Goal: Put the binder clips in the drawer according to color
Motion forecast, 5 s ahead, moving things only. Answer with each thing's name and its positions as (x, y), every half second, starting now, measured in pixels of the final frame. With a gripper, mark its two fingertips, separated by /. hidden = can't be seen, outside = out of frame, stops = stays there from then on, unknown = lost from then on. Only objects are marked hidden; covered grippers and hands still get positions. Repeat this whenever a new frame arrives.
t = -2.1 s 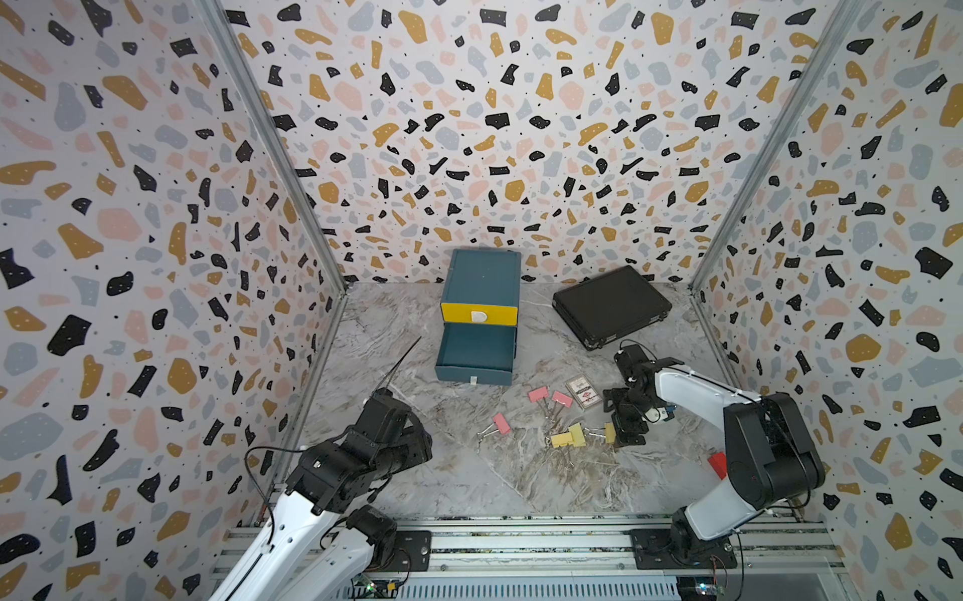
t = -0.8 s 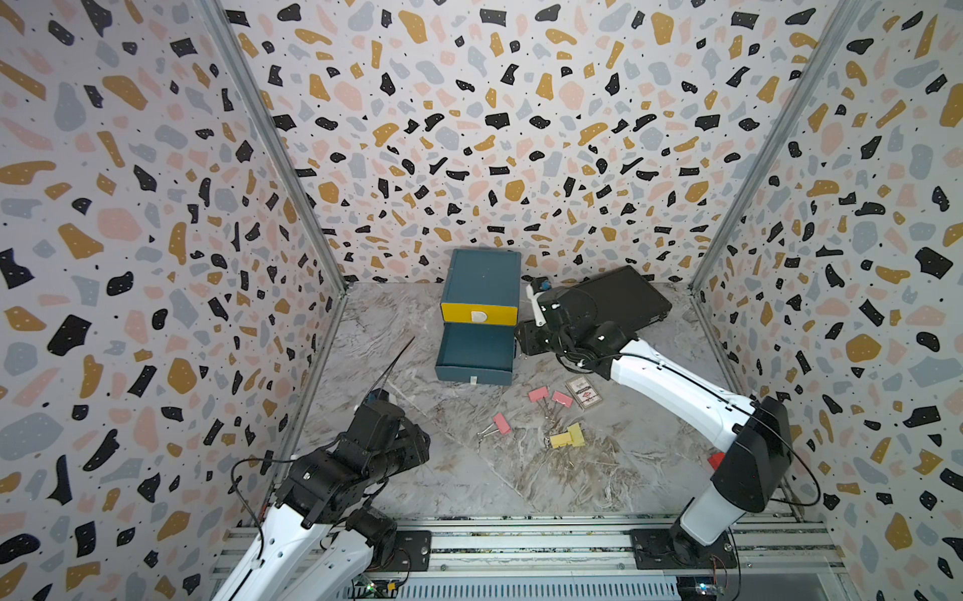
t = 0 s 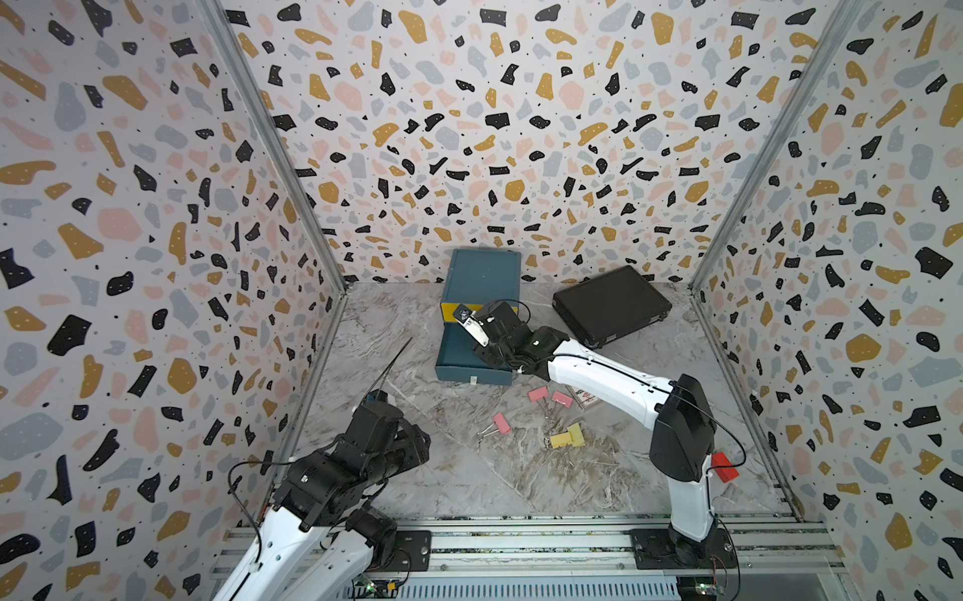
yellow binder clip: (560, 440) (560, 440) (560, 440) (560, 440) (560, 440) (560, 440) (558, 439) (569, 433) (583, 440) stops
robot's right gripper: (479, 343)/(491, 327) (478, 356)/(498, 331) (569, 367)/(602, 371) (584, 430)/(613, 461) (570, 413)/(588, 449) (575, 417)/(584, 444) (574, 422)/(580, 441) (586, 410)/(594, 428) (598, 377)/(614, 390) (520, 334)/(541, 336) (475, 341)/(492, 330)

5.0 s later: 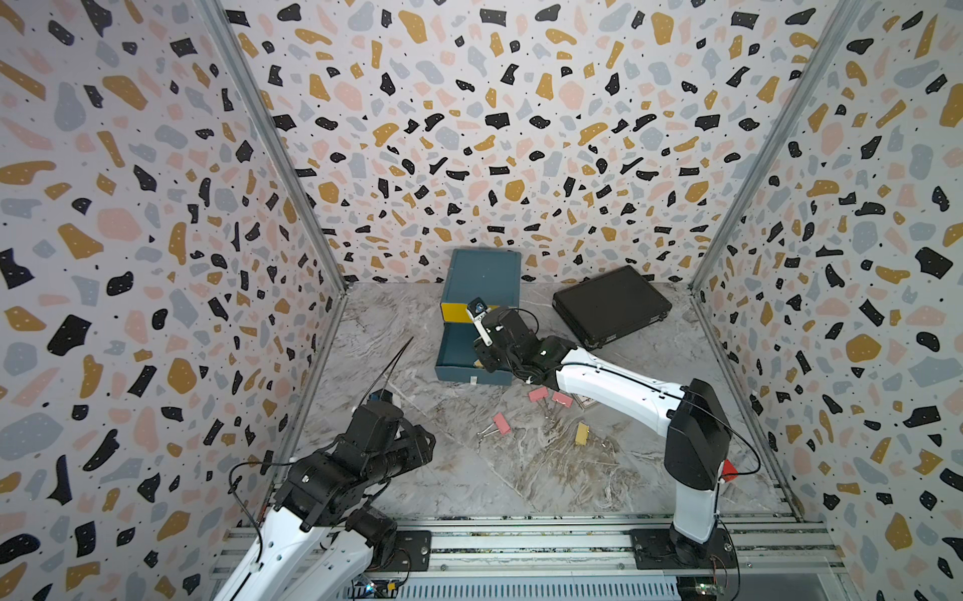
robot's right gripper: (475, 344)/(491, 332) (505, 344)/(537, 326) (584, 402)/(621, 409) (589, 414)/(614, 447) (588, 414)/(599, 452) (583, 416)/(590, 453) (579, 419)/(584, 448) (580, 425)/(584, 446) (554, 348)/(566, 368) (479, 346)/(502, 347) (481, 363)/(502, 358)

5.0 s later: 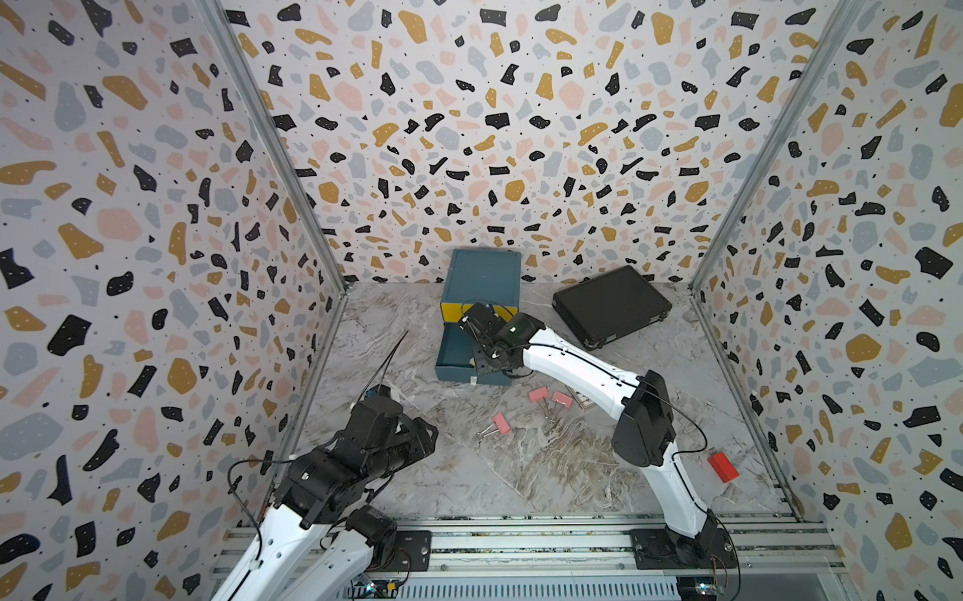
teal drawer: (476, 355) (476, 355) (476, 355) (476, 355) (477, 348) (478, 339) (480, 331) stops
robot's left gripper: (417, 442)/(438, 431) (447, 426)/(464, 416) (468, 399)/(480, 389) (473, 388)/(477, 381) (477, 372)/(477, 371) (483, 344)/(483, 343) (484, 338)/(485, 333) (479, 359)/(484, 346) (482, 358)/(484, 349) (482, 350)/(482, 349) (476, 365)/(477, 364)
robot's right gripper: (481, 363)/(502, 358) (482, 351)/(508, 344) (542, 368)/(558, 366) (558, 400)/(572, 399) (557, 401)/(571, 400) (559, 404)/(573, 403) (560, 407)/(574, 405) (563, 411)/(577, 410) stops

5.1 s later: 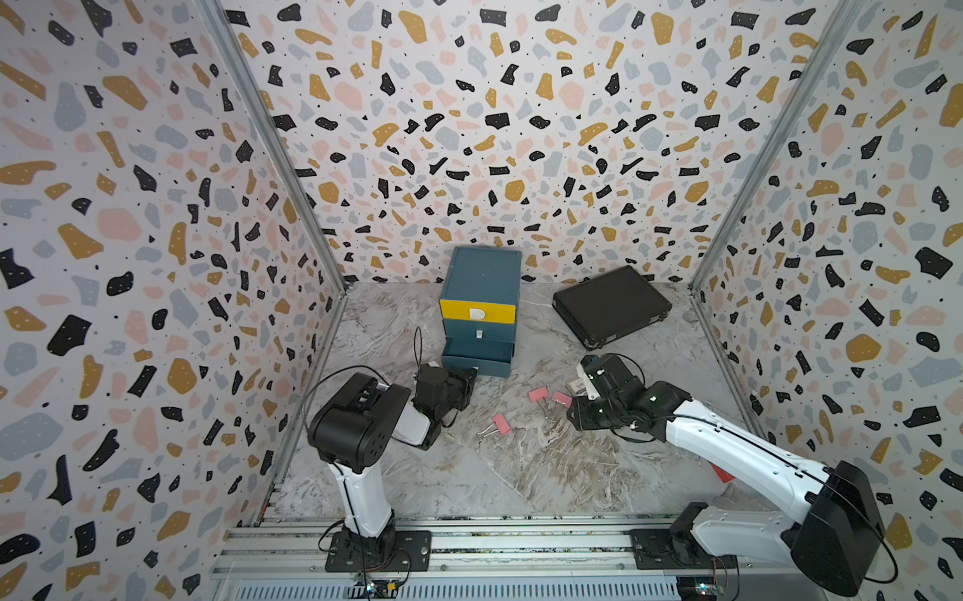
pink binder clip: (561, 400) (561, 400) hidden (561, 400) hidden hidden hidden hidden hidden (487, 373) (487, 373)
robot's left gripper: (475, 371)/(475, 370) (472, 394)/(472, 394) (463, 401)/(468, 385) (445, 412)/(457, 396) (434, 419)/(449, 405) (429, 426)/(443, 413) (429, 433)/(444, 421) (422, 444)/(438, 432) (418, 454)/(435, 442) (414, 458)/(431, 446) (409, 465)/(426, 453)
robot's right gripper: (568, 415)/(582, 414) (568, 419)/(591, 420) (554, 402)/(585, 409) (552, 393)/(581, 404) (553, 394)/(577, 403) (558, 397)/(574, 404) (515, 359)/(533, 359) (481, 363)/(496, 353) (477, 367)/(500, 349) (509, 407)/(531, 399) (506, 450)/(524, 430)

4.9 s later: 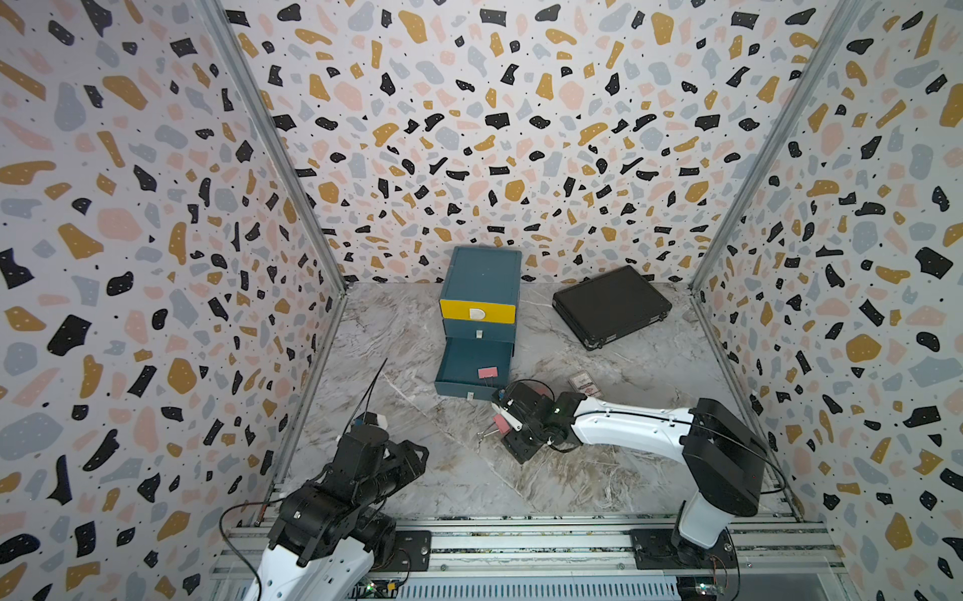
pink binder clip: (500, 425) (500, 425) (500, 425) (500, 420) (489, 378) (494, 371) (496, 380) stops
robot's left gripper: (411, 463)/(428, 451) (400, 467)/(419, 456) (399, 468)/(417, 457) (401, 468)/(420, 457) (406, 469)/(424, 458) (406, 468)/(424, 457) (409, 467)/(426, 456) (411, 463)/(429, 452) (419, 461)/(434, 450) (441, 458)/(451, 447) (459, 440)/(466, 428)
robot's right gripper: (508, 449)/(527, 430) (499, 445)/(514, 428) (497, 435)/(503, 428) (504, 434)/(511, 427) (492, 387)/(500, 382) (490, 380)/(510, 371) (526, 394)/(555, 380) (524, 403)/(546, 391) (528, 388)/(544, 381) (484, 366)/(500, 357) (478, 371)/(502, 355)

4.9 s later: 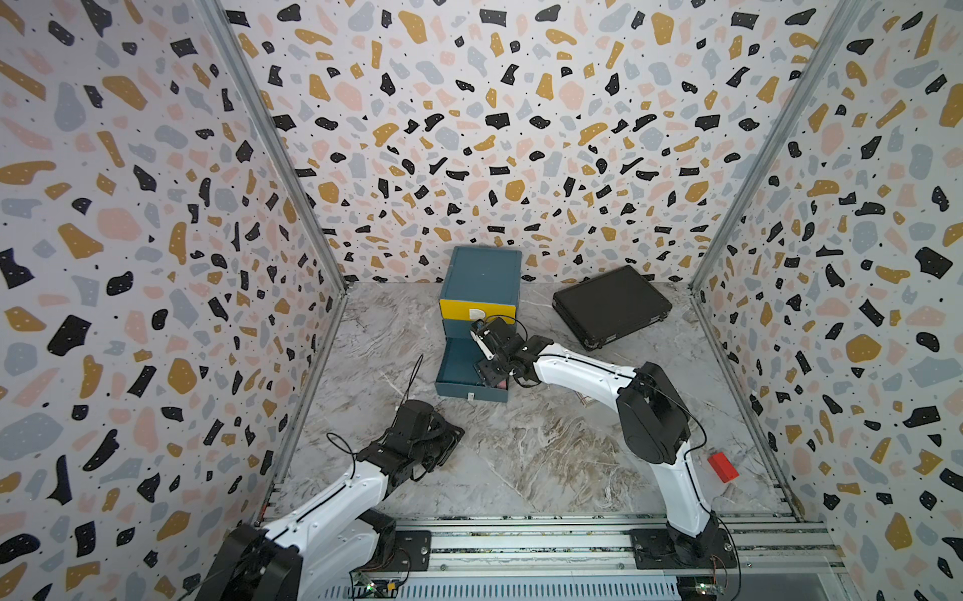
teal drawer: (474, 370) (474, 370) (477, 360) (480, 349) stops
robot's left gripper: (456, 443)/(464, 432) (464, 415)/(469, 405) (474, 388)/(475, 381) (479, 361)/(480, 353) (480, 358)/(482, 349) (469, 374)/(473, 353) (378, 348)/(409, 321) (370, 384)/(413, 380) (370, 379)/(410, 373) (371, 381)/(410, 375) (378, 377)/(417, 373)
robot's right gripper: (479, 372)/(500, 358) (500, 365)/(522, 353) (528, 396)/(550, 386) (543, 412)/(564, 404) (547, 413)/(568, 404) (570, 396)/(607, 391) (623, 358)/(670, 357) (638, 390)/(678, 389) (642, 379)/(681, 382) stops

